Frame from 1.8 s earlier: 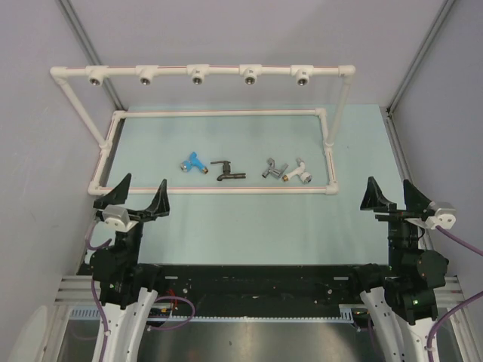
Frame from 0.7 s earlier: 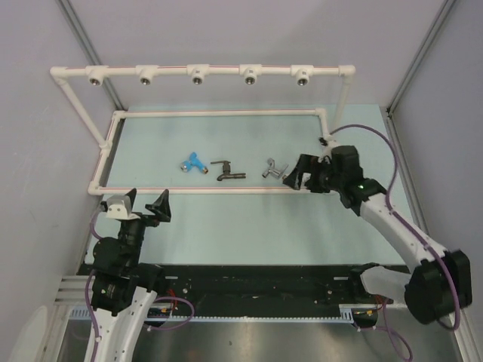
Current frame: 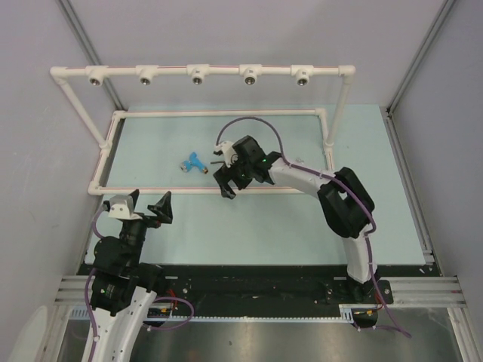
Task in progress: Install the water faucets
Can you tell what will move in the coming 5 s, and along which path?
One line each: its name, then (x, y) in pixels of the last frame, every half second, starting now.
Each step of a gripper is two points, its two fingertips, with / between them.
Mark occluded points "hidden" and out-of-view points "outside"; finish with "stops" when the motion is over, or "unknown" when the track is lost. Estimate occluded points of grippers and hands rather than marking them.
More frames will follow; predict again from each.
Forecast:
white pipe frame with sockets: (202, 130) (202, 130) (201, 150) (200, 163) (199, 164) (199, 163) (202, 149) (202, 146) (202, 146) (205, 146) (230, 148)
robot's left gripper: (138, 189)/(168, 191) (138, 189)/(168, 191) (139, 189)/(169, 191) (167, 188)/(193, 195) (173, 189)/(197, 197) (173, 189)/(198, 197) (172, 189)/(197, 197) (167, 194)/(193, 197) (152, 195)/(178, 192) (150, 195)/(177, 191) (171, 196)/(195, 197)
robot's right gripper: (224, 195)/(238, 180) (209, 207)/(217, 188) (223, 225)/(226, 204) (253, 236)/(264, 217) (298, 226)/(322, 231) (319, 213)/(333, 230) (333, 179)/(340, 199) (334, 174)/(345, 193) (310, 161)/(329, 171) (324, 164)/(337, 180) (352, 163)/(363, 182)

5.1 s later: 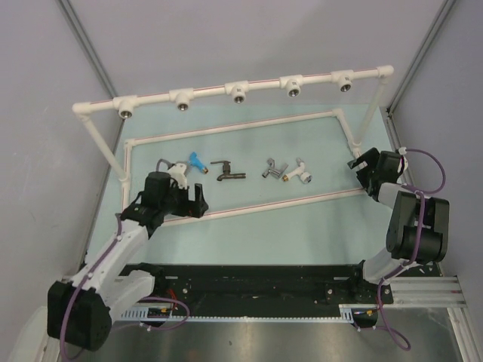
white pipe frame with sockets: (233, 149) (233, 149) (233, 149) (223, 154) (216, 158) stops
white faucet with chrome knob: (297, 171) (297, 171) (297, 171) (297, 171) (297, 171) (297, 171) (297, 171) (295, 171) (289, 163) (277, 171) (277, 175)
robot's left gripper: (184, 202)/(207, 206) (213, 206)/(232, 216) (218, 211)/(237, 225) (227, 220)/(244, 236) (227, 224)/(243, 240) (232, 219)/(248, 235) (224, 203)/(243, 220) (224, 199)/(244, 216) (231, 188)/(249, 214) (250, 180)/(262, 209) (266, 178)/(272, 202)
robot's right gripper: (351, 163)/(363, 182) (364, 155)/(379, 174) (354, 181)/(369, 201) (330, 170)/(348, 184) (321, 172)/(343, 182) (305, 165)/(324, 169) (294, 178)/(310, 179) (300, 182)/(309, 182) (297, 168)/(307, 167) (280, 180)/(290, 178) (281, 186)/(290, 184)

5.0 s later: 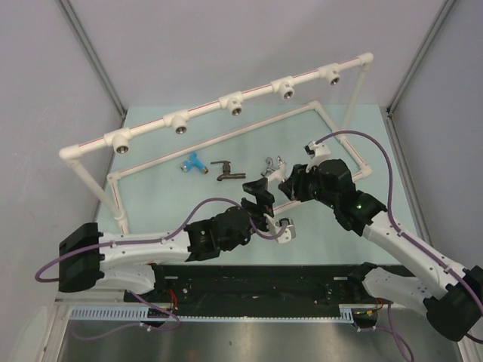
white faucet with chrome knob: (277, 175) (278, 182) (279, 219) (286, 244) (296, 257) (295, 257) (290, 250) (281, 224) (271, 218) (266, 213) (251, 198)
robot's left gripper: (266, 178)/(272, 202) (269, 177)/(271, 185) (264, 175)/(264, 175) (251, 175)/(261, 189) (247, 197)/(264, 218) (244, 206)/(262, 226) (240, 206)/(260, 224) (247, 207)/(263, 221) (256, 209)/(266, 217) (260, 211)/(263, 213) (241, 201)/(243, 204)
robot's right gripper: (281, 186)/(290, 184) (280, 190)/(289, 188) (274, 188)/(291, 182) (278, 188)/(299, 184) (295, 225)/(317, 226) (295, 247)/(312, 250) (290, 236)/(299, 238) (282, 208)/(289, 209) (271, 200)/(277, 200) (268, 197)/(274, 197) (269, 189)/(278, 184)

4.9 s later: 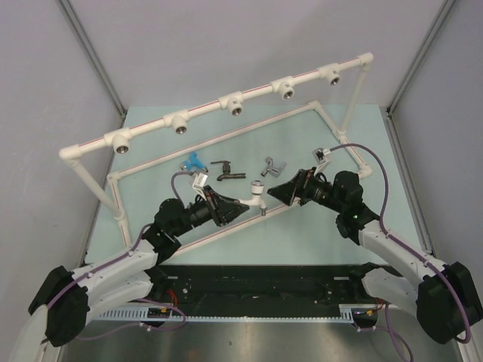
white faucet with chrome knob: (252, 199) (247, 196) (247, 196) (247, 197) (253, 193) (308, 151) (329, 141) (340, 135) (336, 127) (340, 115) (345, 108)
robot's left gripper: (245, 202)/(247, 204) (239, 200)/(240, 204) (240, 200)/(241, 204) (239, 200)/(240, 204) (234, 195)/(238, 205) (200, 143)/(225, 159) (129, 120)/(168, 130) (122, 118)/(154, 134) (135, 111)/(156, 124) (141, 118)/(152, 126) (143, 122)/(155, 129)
robot's right gripper: (268, 190)/(280, 187) (258, 202)/(258, 191) (248, 207)/(245, 194) (244, 204)/(242, 198) (249, 198)/(248, 194) (301, 152)/(304, 150) (334, 137)/(338, 138) (334, 134)/(337, 135) (330, 126)/(334, 126) (332, 110)/(338, 109) (339, 105)/(346, 104)

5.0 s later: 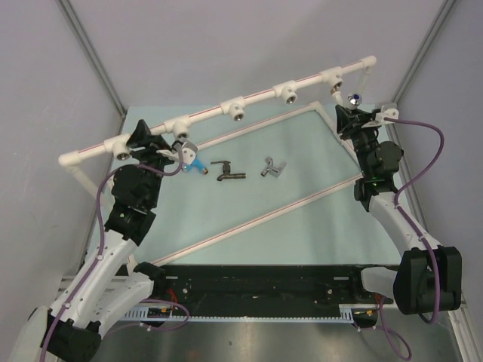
white faucet with chrome knob: (346, 107) (348, 106) (350, 105) (349, 102) (348, 100) (348, 98) (348, 96) stops
robot's right gripper: (339, 105)/(346, 104) (345, 99)/(352, 98) (345, 102)/(352, 101) (343, 98)/(350, 96) (343, 97)/(350, 95) (342, 95)/(349, 93) (340, 93)/(347, 92) (340, 91)/(345, 92) (339, 89)/(342, 92) (340, 89)/(340, 92) (339, 88)/(337, 92)

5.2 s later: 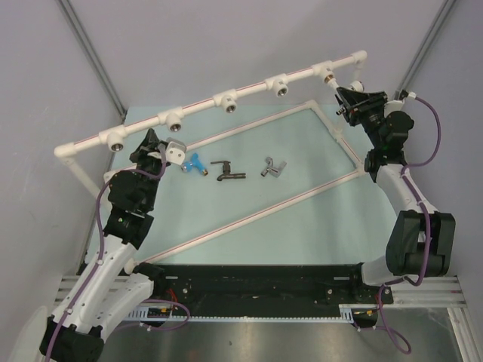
white faucet with chrome knob: (344, 94) (346, 95) (344, 95) (343, 95) (343, 95) (346, 93) (347, 92) (345, 96) (340, 103) (349, 104) (346, 100)
robot's left gripper: (151, 129)/(151, 129) (149, 128)/(154, 130) (129, 120)/(157, 132) (130, 107)/(151, 126) (141, 114)/(144, 118) (147, 121)/(151, 127) (147, 123)/(153, 128) stops
robot's right gripper: (338, 89)/(338, 93) (338, 90)/(339, 94) (336, 89)/(338, 93) (335, 89)/(337, 93) (335, 89)/(337, 92) (338, 88)/(341, 91) (339, 85)/(343, 87) (335, 92)/(340, 93) (332, 98)/(337, 98) (340, 102)/(346, 102) (338, 99)/(345, 98)

